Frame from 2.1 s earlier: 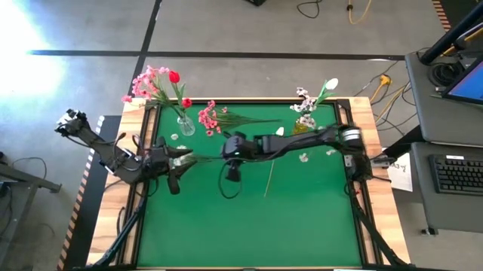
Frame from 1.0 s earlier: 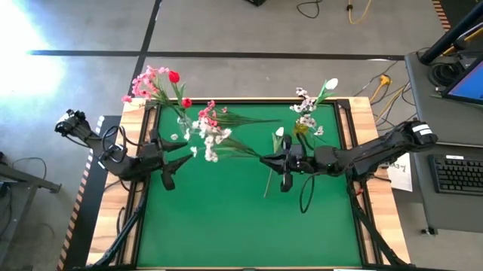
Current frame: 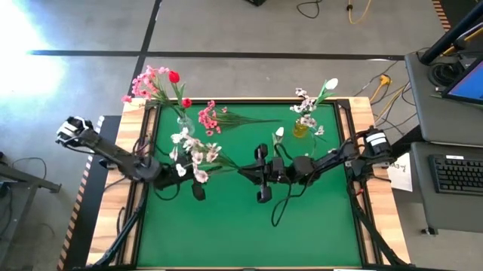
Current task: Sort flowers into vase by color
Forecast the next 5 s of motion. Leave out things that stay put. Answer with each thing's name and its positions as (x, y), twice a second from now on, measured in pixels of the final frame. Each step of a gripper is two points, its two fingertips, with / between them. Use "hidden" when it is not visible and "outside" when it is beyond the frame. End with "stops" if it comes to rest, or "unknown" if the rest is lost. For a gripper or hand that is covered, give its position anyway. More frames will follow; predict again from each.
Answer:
white blossom bunch: (201, 154) (197, 157) (196, 158) (195, 157) (197, 156) (203, 157) (204, 157) (203, 155) (206, 148) (230, 124) (283, 99)
robot's left gripper: (220, 155)/(223, 166) (232, 161)/(234, 173) (237, 166)/(238, 177) (237, 165)/(238, 173) (233, 163)/(233, 164) (229, 169)/(229, 169) (231, 169)/(231, 169) (232, 169)/(232, 169) (226, 159)/(229, 170) (220, 160)/(221, 174) (219, 152)/(219, 165)
robot's right gripper: (238, 170)/(238, 169) (235, 170)/(235, 170) (233, 169)/(233, 168) (233, 170)/(233, 168) (231, 169)/(233, 159) (224, 173)/(227, 158) (217, 174)/(219, 161) (217, 168)/(217, 168) (218, 162)/(219, 161) (233, 139)/(234, 138) (284, 107)/(284, 106)

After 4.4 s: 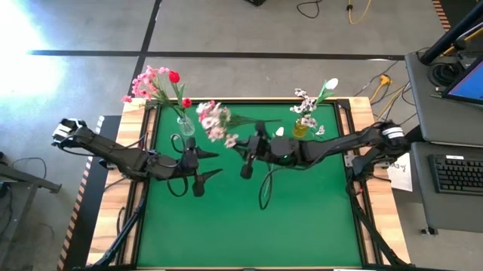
white blossom bunch: (219, 129) (273, 104) (326, 79) (350, 70) (355, 72) (355, 75) (348, 78) (341, 79) (335, 79) (330, 80) (329, 80)
robot's left gripper: (219, 156)/(222, 169) (220, 156)/(220, 170) (218, 146)/(219, 159) (215, 140)/(216, 153) stops
robot's right gripper: (228, 144)/(228, 143) (273, 113)/(274, 113) (310, 92)/(311, 91) (320, 92)/(321, 92) (335, 85)/(335, 85) (342, 95)/(342, 95) (328, 90)/(329, 90) (322, 83)/(322, 82) (318, 90)/(319, 90) (320, 88)/(320, 88) (322, 87)/(323, 87)

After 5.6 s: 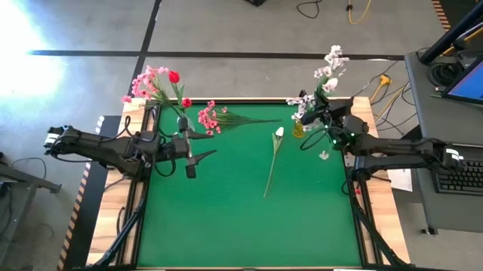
white blossom bunch: (327, 81) (322, 82) (320, 82) (320, 83) (319, 86) (316, 88) (313, 90) (307, 95) (302, 94) stops
robot's left gripper: (214, 138)/(216, 150) (214, 138)/(216, 150) (214, 138)/(216, 150) (214, 138)/(216, 150) (214, 138)/(216, 150) (214, 138)/(216, 150) (214, 138)/(216, 150) (214, 138)/(216, 150) (214, 138)/(216, 150) (216, 138)/(218, 150) (223, 148)/(224, 160)
robot's right gripper: (315, 91)/(316, 90) (311, 93)/(312, 92) (310, 93)/(312, 93) (308, 95)/(315, 93) (309, 93)/(314, 91) (309, 96)/(309, 96) (307, 95)/(312, 93) (304, 95)/(315, 92) (303, 95)/(316, 90) (305, 90)/(318, 85) (296, 99)/(307, 89)

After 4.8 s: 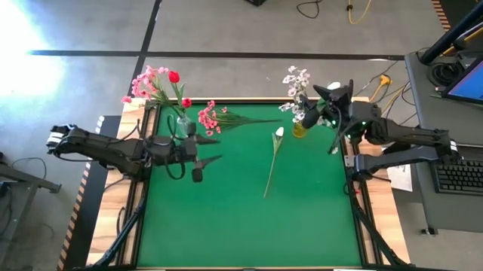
white tulip: (275, 156) (275, 156) (275, 156) (275, 156) (275, 156) (275, 156) (275, 156) (274, 154) (275, 153) (262, 155) (253, 162)
robot's left gripper: (220, 143)/(222, 155) (224, 149)/(225, 161) (222, 152)/(223, 162) (241, 162)/(244, 172) (257, 165)/(261, 174) (264, 163)/(271, 176) (269, 159)/(275, 171) (268, 162)/(271, 167) (269, 165)/(269, 165) (255, 159)/(255, 159) (236, 164)/(236, 164)
robot's right gripper: (300, 94)/(312, 86) (287, 118)/(296, 104) (286, 150)/(293, 137) (308, 184)/(313, 172) (315, 198)/(323, 184) (317, 202)/(326, 188) (316, 200)/(324, 186) (315, 199)/(324, 185) (314, 198)/(323, 184) stops

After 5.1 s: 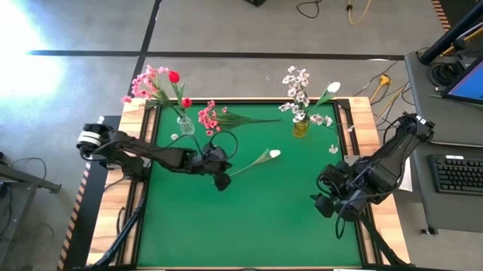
white tulip: (251, 163) (251, 163) (251, 163) (251, 162) (253, 160) (249, 160) (254, 161) (260, 162) (267, 163) (281, 148) (303, 114)
robot's left gripper: (231, 165)/(231, 165) (243, 166)/(245, 172) (250, 162)/(253, 169) (250, 164)/(250, 164) (247, 160)/(247, 160) (241, 161)/(241, 161) (260, 167)/(260, 167) (264, 168)/(264, 168) (264, 165)/(264, 169) (262, 166)/(262, 177) (250, 165)/(250, 176)
robot's right gripper: (312, 197)/(320, 182) (310, 196)/(318, 181) (309, 195)/(317, 179) (307, 194)/(315, 178) (300, 192)/(307, 174) (278, 182)/(286, 164) (262, 175)/(268, 156) (262, 168)/(266, 157) (264, 162)/(264, 162) (273, 152)/(273, 151) (294, 119)/(294, 118)

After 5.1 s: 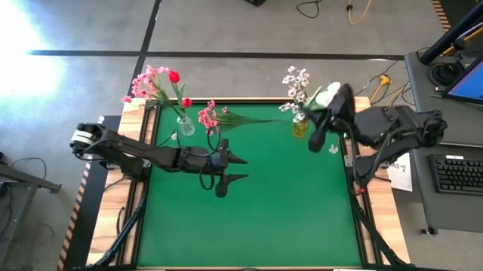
white tulip: (309, 105) (334, 85) (336, 86) (331, 86) (326, 82) (318, 84) (317, 85) (315, 87) (315, 88) (314, 90) (313, 92)
robot's left gripper: (247, 164)/(247, 176) (238, 160)/(238, 172) (236, 154)/(237, 166) stops
robot's right gripper: (299, 109)/(300, 109) (330, 76)/(331, 76) (334, 80)/(335, 80) (328, 85)/(328, 84) (323, 79)/(323, 79) (316, 82)/(316, 82) (315, 83)/(316, 83) (314, 87)/(314, 87) (314, 86)/(314, 86) (316, 87)/(317, 87) (312, 89)/(312, 89)

